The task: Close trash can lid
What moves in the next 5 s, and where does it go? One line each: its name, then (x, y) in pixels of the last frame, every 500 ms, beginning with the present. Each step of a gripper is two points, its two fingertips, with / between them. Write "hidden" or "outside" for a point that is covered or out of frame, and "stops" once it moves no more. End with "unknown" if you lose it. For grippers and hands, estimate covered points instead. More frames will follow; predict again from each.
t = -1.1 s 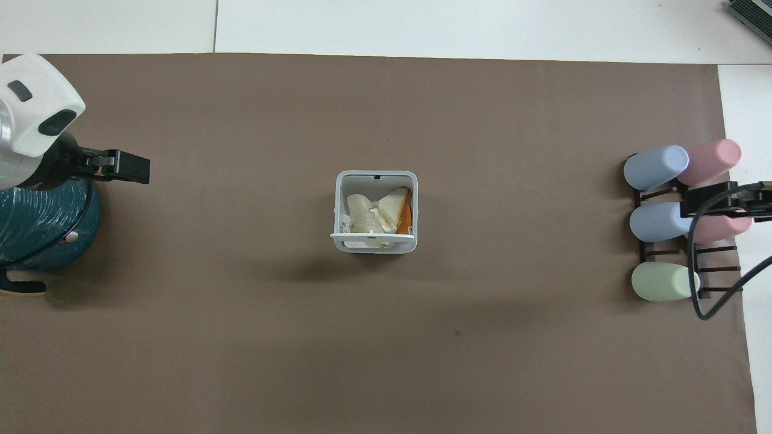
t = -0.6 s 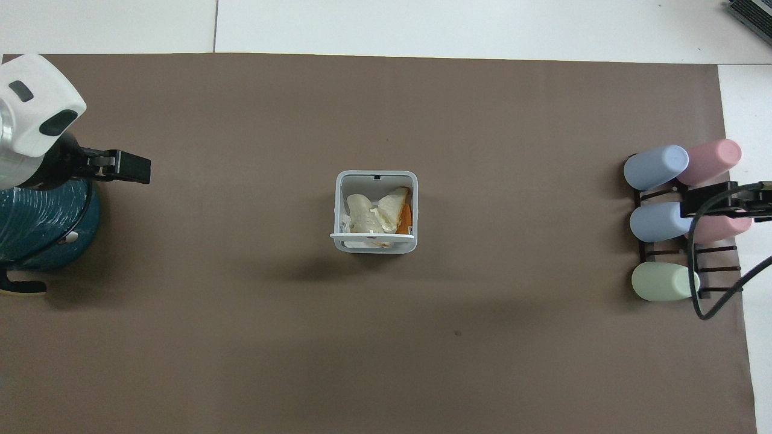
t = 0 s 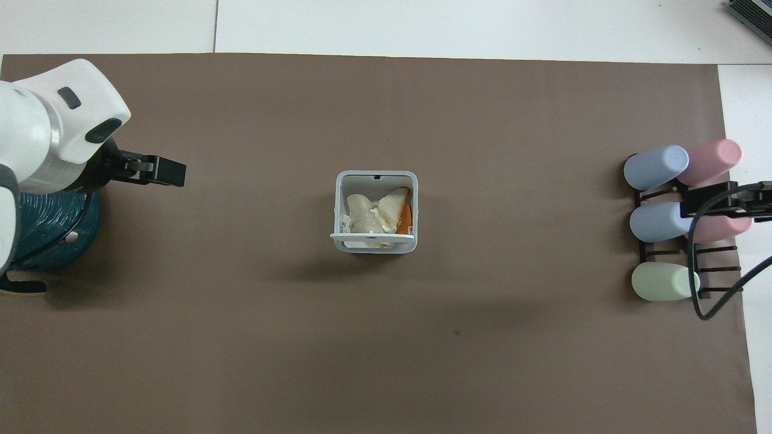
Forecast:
white trash can lid: (374, 241) (374, 241) (374, 241) (374, 239) (374, 226) (375, 217) stops
robot's left gripper: (199, 181)/(135, 175) (286, 227)/(235, 225) (330, 272)/(325, 272) (361, 251)/(360, 251) (362, 214)/(362, 214) (367, 194)/(367, 194) (369, 190)/(369, 190) stops

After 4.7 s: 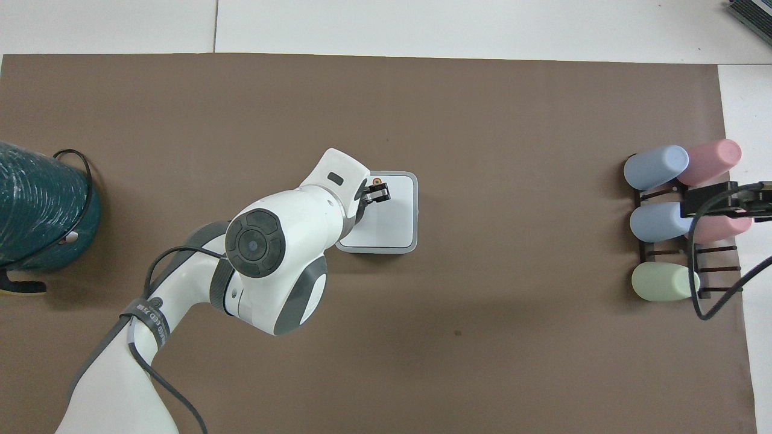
robot's left gripper: (371, 190)/(371, 190) (372, 189)/(371, 189) (369, 186)/(368, 186) (357, 187)/(357, 187) (294, 171)/(291, 172) (194, 170)/(188, 172) (132, 184)/(118, 185) (115, 195)/(55, 195) (105, 203)/(38, 200) (99, 203)/(32, 201) (68, 204)/outside

